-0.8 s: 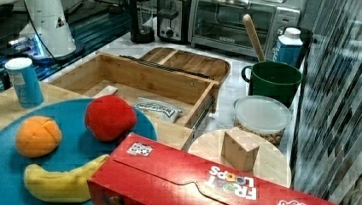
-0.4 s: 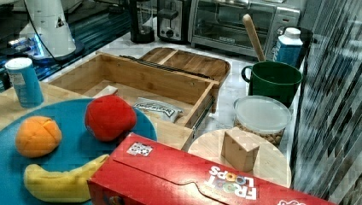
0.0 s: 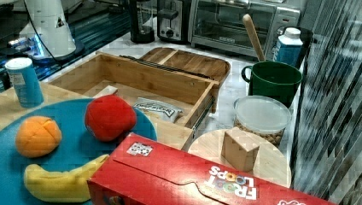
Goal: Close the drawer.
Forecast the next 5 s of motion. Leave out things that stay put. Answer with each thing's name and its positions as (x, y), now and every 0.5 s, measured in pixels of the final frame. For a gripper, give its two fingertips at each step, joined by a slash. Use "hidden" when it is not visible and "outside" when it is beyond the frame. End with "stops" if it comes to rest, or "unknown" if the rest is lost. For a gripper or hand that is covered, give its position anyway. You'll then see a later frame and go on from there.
wooden drawer with black handle: (134, 100) (134, 100) (134, 100) (134, 100) (134, 100) (134, 100) (134, 100) (134, 100) (131, 102) (121, 110) (105, 124)
Snickers candy packet: (157, 110) (157, 110) (157, 110) (157, 110) (157, 110) (157, 110) (157, 110) (157, 110) (155, 113) (150, 118) hidden
small pale block: (105, 94) (105, 94) (105, 94) (105, 94) (105, 94) (105, 94) (105, 94) (105, 94) (102, 96) (96, 101) hidden
robot gripper: outside outside (187, 22)/(184, 20) (186, 28)/(183, 26) (185, 37)/(182, 36) (182, 54)/(180, 53) (180, 60)/(177, 59) (177, 66)/(175, 65) (171, 72)/(168, 71) (159, 78)/(156, 77) (149, 91)/(145, 89)

